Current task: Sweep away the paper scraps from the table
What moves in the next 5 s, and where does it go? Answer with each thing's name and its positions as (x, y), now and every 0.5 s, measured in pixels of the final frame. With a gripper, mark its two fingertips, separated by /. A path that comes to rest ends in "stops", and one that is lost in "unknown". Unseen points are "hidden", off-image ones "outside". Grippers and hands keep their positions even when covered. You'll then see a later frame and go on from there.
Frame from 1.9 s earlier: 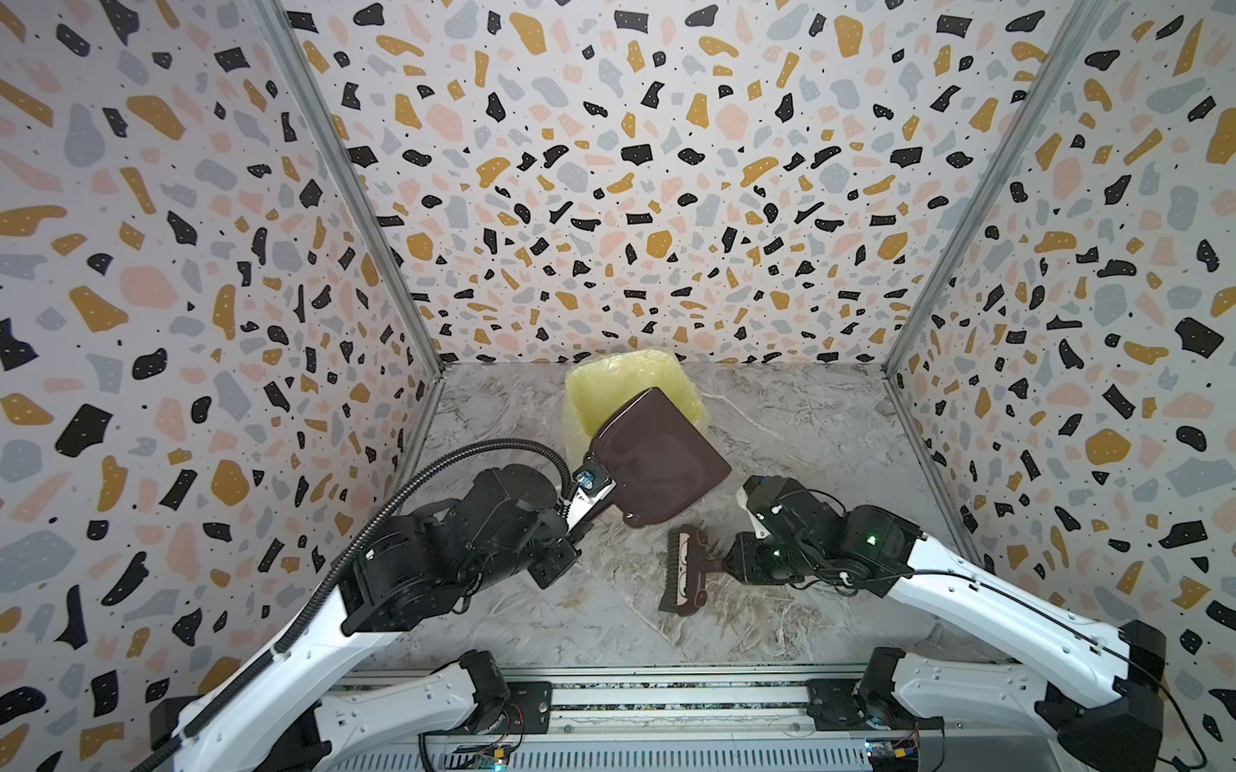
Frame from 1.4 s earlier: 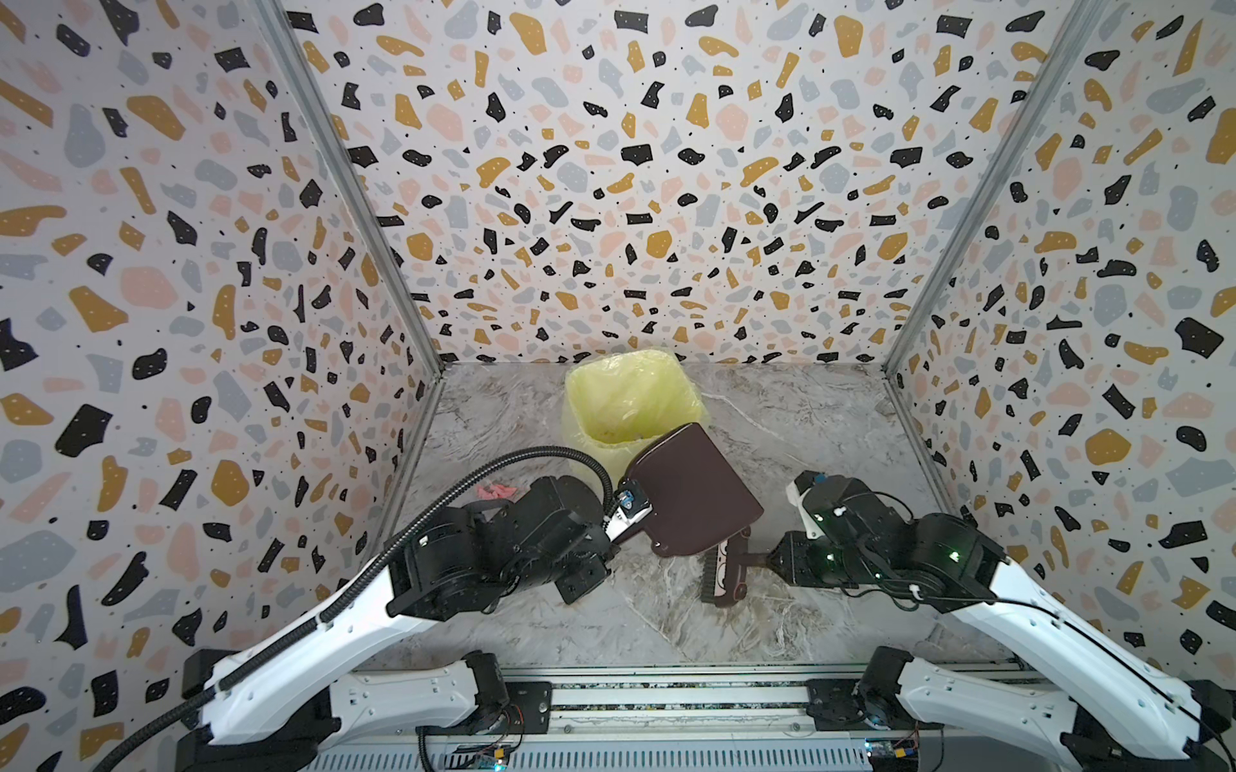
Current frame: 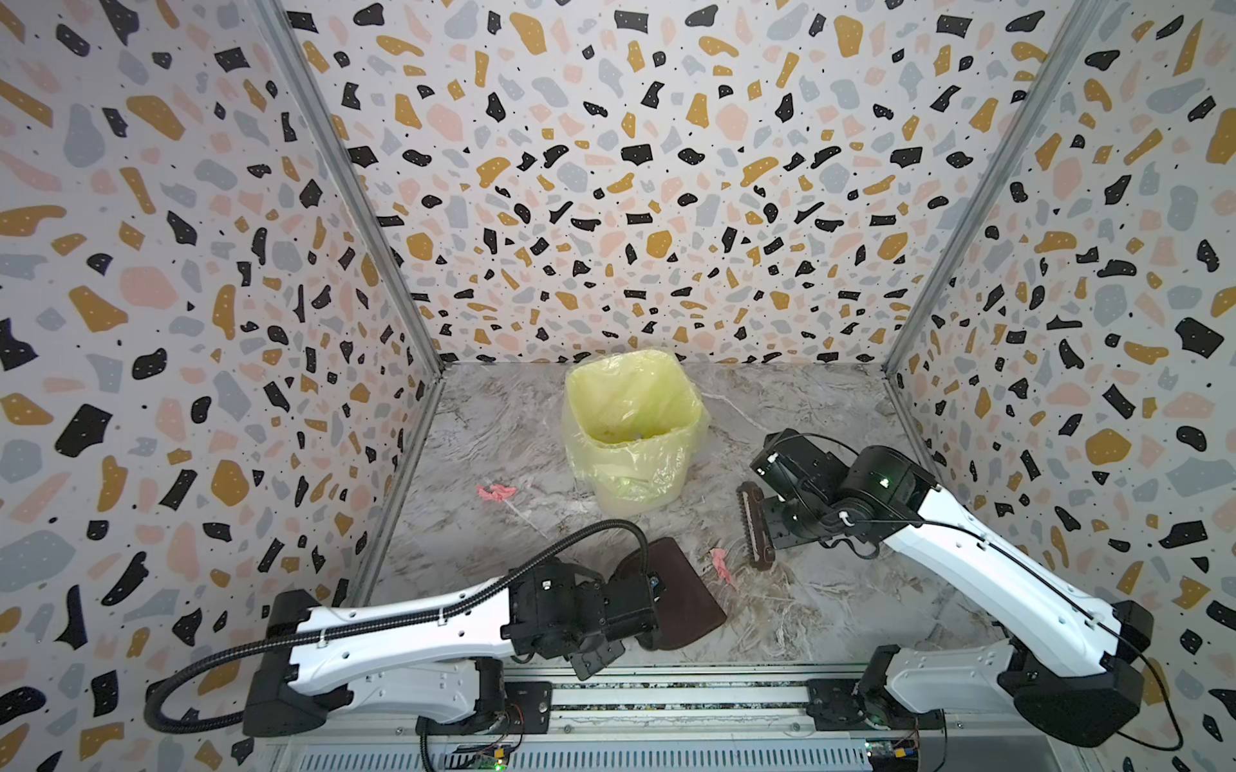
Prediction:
dark brown dustpan: (659, 596) (668, 598) (676, 600) (674, 596) (675, 594) (677, 594) (683, 582) (694, 558) (709, 532) (695, 500) (656, 455)
dark brown hand brush: (763, 525) (760, 528) (757, 531) (755, 534) (745, 537) (717, 542) (727, 529) (774, 504) (782, 503) (782, 502) (781, 492)
pink paper scrap: (720, 565) (720, 565) (720, 565) (720, 565) (718, 564) (700, 574) (688, 579) (689, 570) (700, 548) (691, 518) (654, 470)
robot's left gripper: (595, 626)/(603, 640) (612, 627)/(619, 642) (619, 623)/(626, 637) (618, 617)/(625, 630) (621, 618)/(628, 631) (621, 619)/(628, 631) (621, 611)/(629, 624) (632, 587)/(640, 600) (633, 567)/(643, 581) (622, 544)/(632, 558) (589, 502)/(602, 512)
robot's right gripper: (772, 526)/(784, 523) (767, 528)/(778, 525) (763, 530)/(774, 527) (759, 533)/(769, 528) (748, 531)/(758, 526) (705, 551)/(715, 545) (749, 517)/(760, 514) (792, 511)/(804, 510) (802, 511)/(813, 511) stops

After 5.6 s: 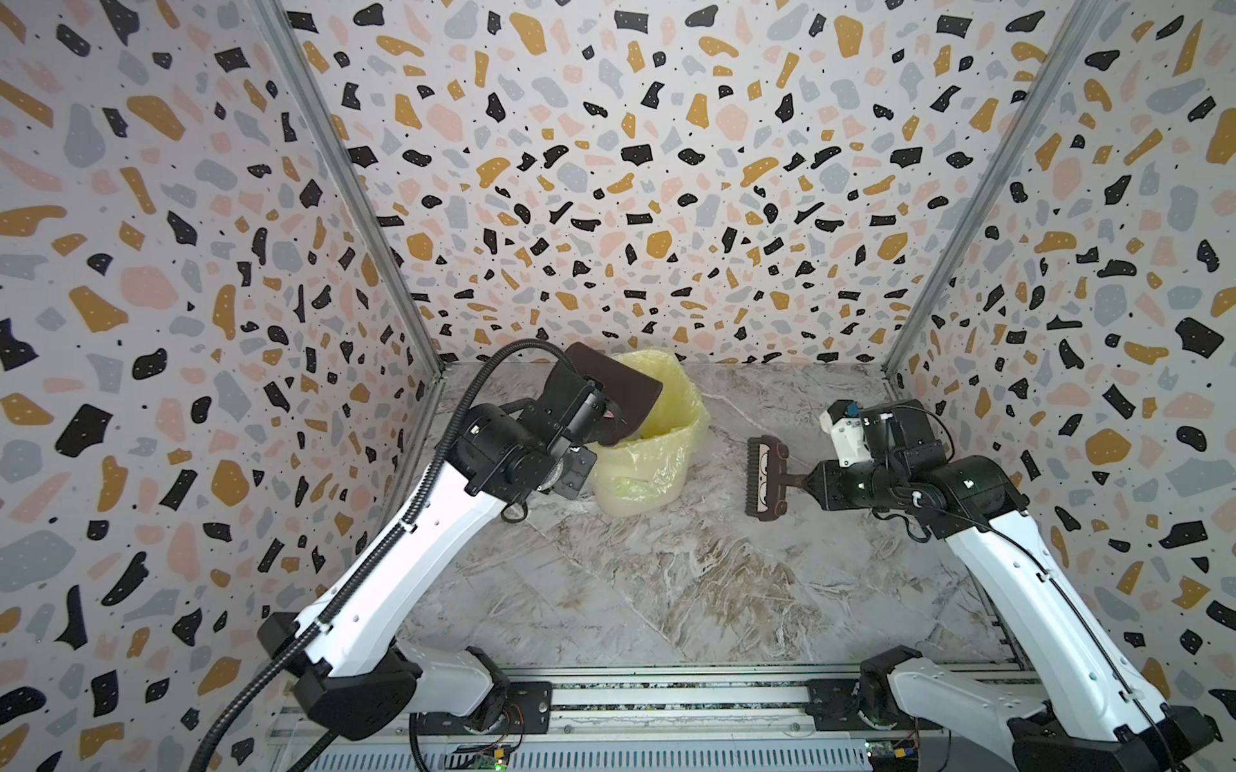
dark brown dustpan: (606, 398) (600, 389) (597, 374) (607, 365) (619, 355) (621, 350) (618, 365) (621, 382) (614, 395) (608, 400) (605, 401)
dark brown hand brush: (778, 479) (768, 488) (773, 494) (773, 497) (747, 523) (679, 561) (579, 560) (510, 522) (505, 508) (540, 533) (566, 562)
pink paper scrap: (606, 409) hidden hidden hidden hidden (662, 427) stops
robot's left gripper: (555, 455)/(569, 462) (552, 435)/(564, 444) (540, 408)/(550, 419) (568, 393)/(569, 406) (569, 383)/(572, 395) (554, 399)/(566, 409) (560, 432)/(574, 440) (567, 446)/(581, 454) (557, 462)/(571, 470) stops
robot's right gripper: (802, 484)/(812, 484) (795, 488)/(804, 487) (801, 494)/(810, 493) (803, 493)/(812, 492) (787, 512)/(796, 512) (724, 583)/(732, 583) (630, 572)/(636, 573) (543, 541)/(547, 543) (527, 523)/(531, 528) (560, 533)/(564, 539) (612, 579)/(620, 584)

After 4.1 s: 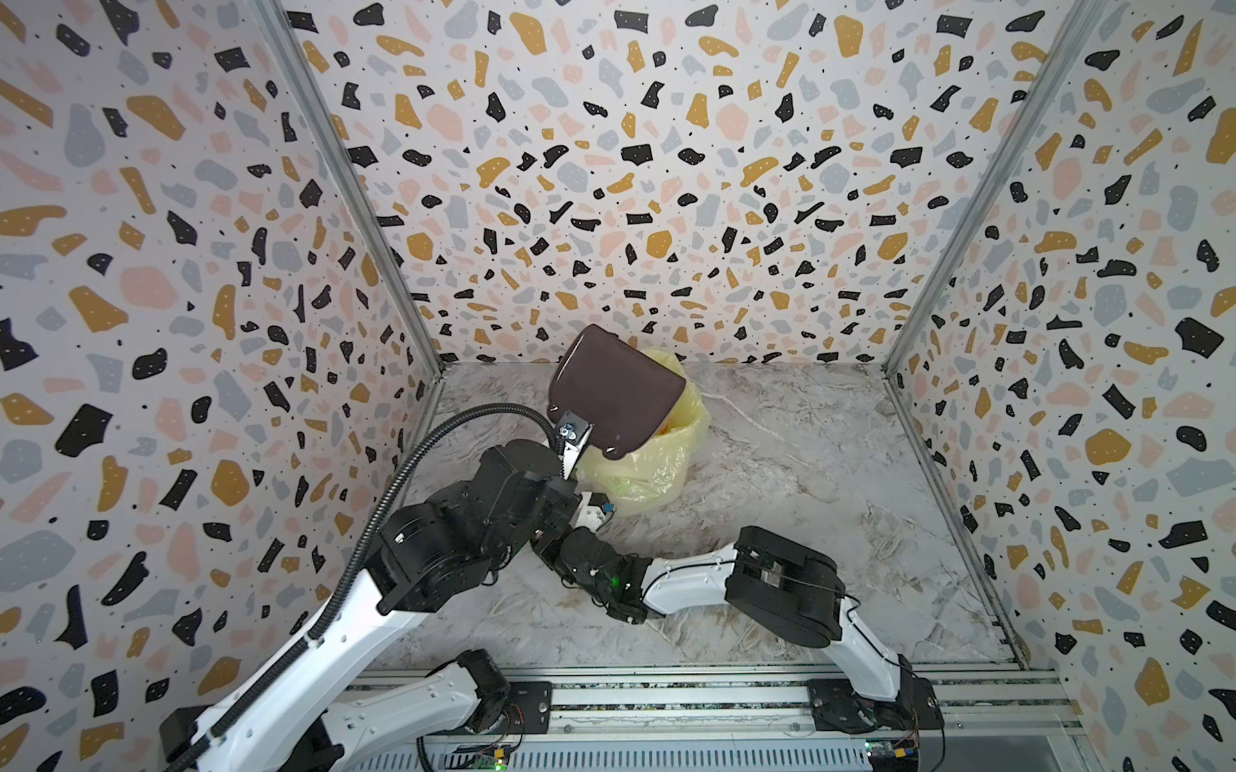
dark brown dustpan: (612, 398) (607, 400) (605, 401) (603, 400) (608, 400) (624, 406) (633, 416) (654, 448) (682, 494) (684, 528) (687, 562)
dark brown hand brush: (506, 506) (548, 539) (558, 564) (546, 577) (589, 582) (646, 572) (658, 559) (695, 544) (749, 527) (754, 518) (758, 509)
robot's left gripper: (558, 463)/(572, 471) (554, 466)/(568, 474) (551, 466)/(566, 474) (548, 466)/(562, 474) (554, 465)/(568, 473) (567, 467)/(580, 476) (573, 475)/(586, 485) (584, 498)/(596, 509) (608, 543)/(618, 556) (614, 600)/(622, 615) (613, 617)/(620, 631)
robot's right gripper: (529, 520)/(533, 525) (573, 545)/(578, 551) (609, 580)/(617, 583) (571, 585)/(580, 587) (635, 597)/(644, 598) (669, 584)/(678, 585) (664, 560)/(672, 560) (750, 553)/(759, 554) (788, 534)/(797, 536) (814, 520)/(825, 520) (775, 500)/(785, 497)

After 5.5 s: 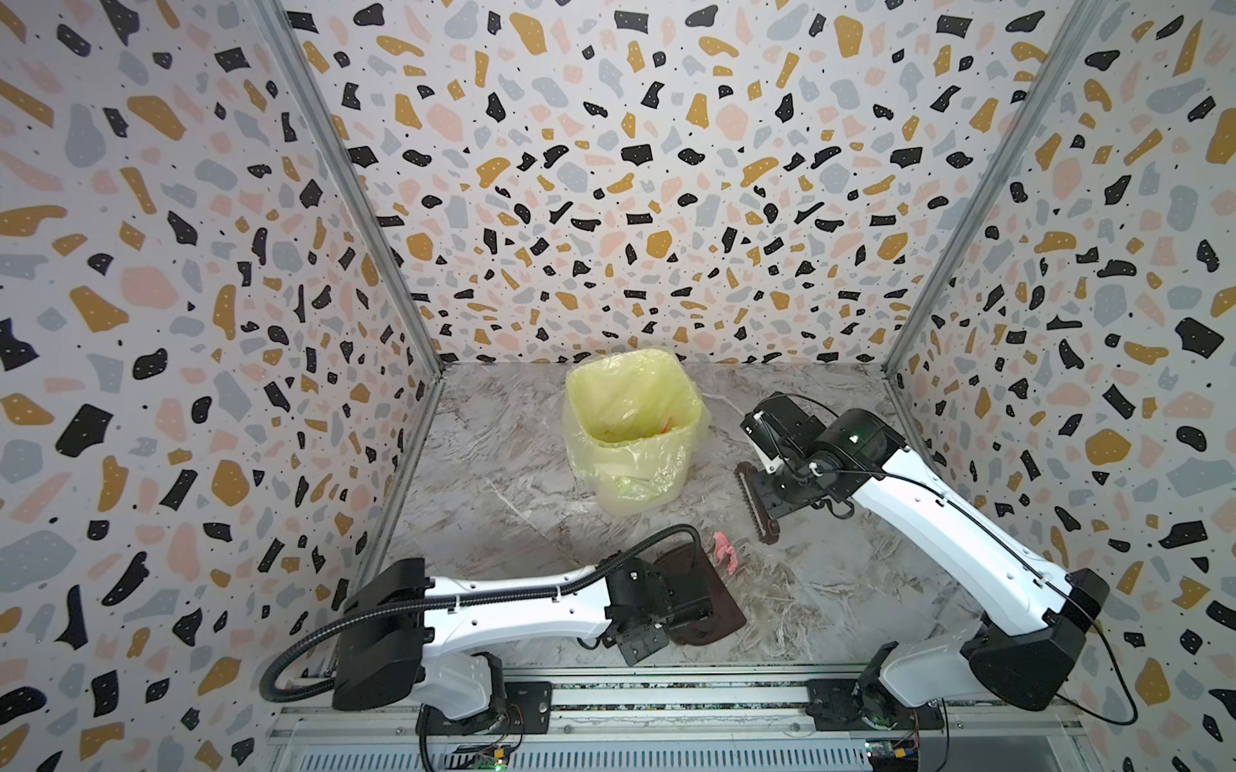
dark brown dustpan: (689, 596) (692, 589) (693, 582) (693, 581) (693, 581) (709, 566) (730, 546) (712, 509) (668, 459) (624, 410) (599, 382)
dark brown hand brush: (763, 500) (759, 505) (750, 511) (721, 526) (733, 514) (762, 503) (793, 495) (804, 492) (801, 491) (799, 490) (791, 489)
pink paper scrap: (724, 552) (727, 550) (728, 548) (719, 563) (704, 581) (715, 569) (733, 549) (714, 511) (672, 461) (629, 412) (610, 387)
robot's left gripper: (631, 618)/(638, 632) (636, 604)/(644, 616) (639, 607)/(646, 619) (638, 606)/(646, 618) (638, 606)/(645, 618) (641, 590)/(648, 602) (665, 580)/(674, 594) (657, 552)/(667, 567) (625, 510)/(636, 522) (579, 460)/(592, 469) (537, 433)/(551, 441)
robot's right gripper: (769, 499)/(779, 494) (767, 502)/(777, 497) (750, 507)/(759, 501) (728, 526)/(736, 519) (738, 519)/(748, 514) (800, 499)/(811, 497) (822, 507)/(834, 507) (824, 502)/(835, 502) (821, 501)/(832, 501) (823, 495)/(834, 495) (814, 488)/(825, 487)

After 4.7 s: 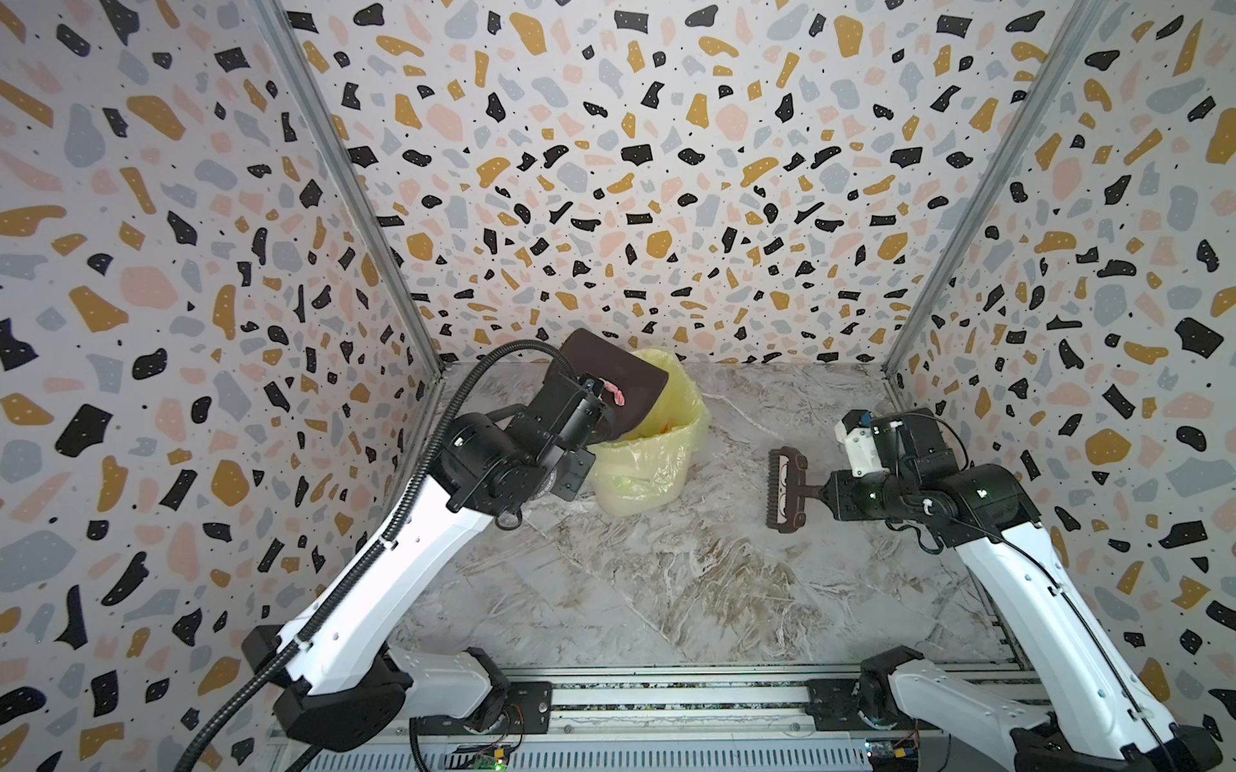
dark brown dustpan: (606, 390) (595, 378) (596, 371) (605, 371) (616, 372) (612, 365) (510, 317) (505, 363) (499, 410) (510, 441) (524, 470)
dark brown hand brush: (798, 490) (788, 490) (788, 508) (784, 510) (782, 515) (782, 513) (803, 465) (812, 477) (821, 490) stops
pink paper scrap: (612, 392) (609, 385) (618, 396) hidden (633, 388) hidden (657, 430) stops
robot's left gripper: (554, 449)/(568, 456) (547, 424)/(560, 433) (540, 406)/(551, 417) (559, 404)/(564, 417) (570, 395)/(572, 408) (563, 393)/(566, 406) (474, 399)/(490, 405) (481, 463)/(496, 465) (495, 481)/(510, 479) (516, 508)/(529, 505) (535, 528)/(546, 525)
robot's right gripper: (820, 494)/(830, 494) (813, 492)/(823, 492) (814, 507)/(823, 507) (809, 507)/(819, 507) (810, 512)/(819, 512) (808, 510)/(818, 511) (830, 473)/(839, 476) (852, 498)/(857, 504) (860, 519)/(866, 530) (865, 524)/(886, 556) (869, 505)/(898, 534)

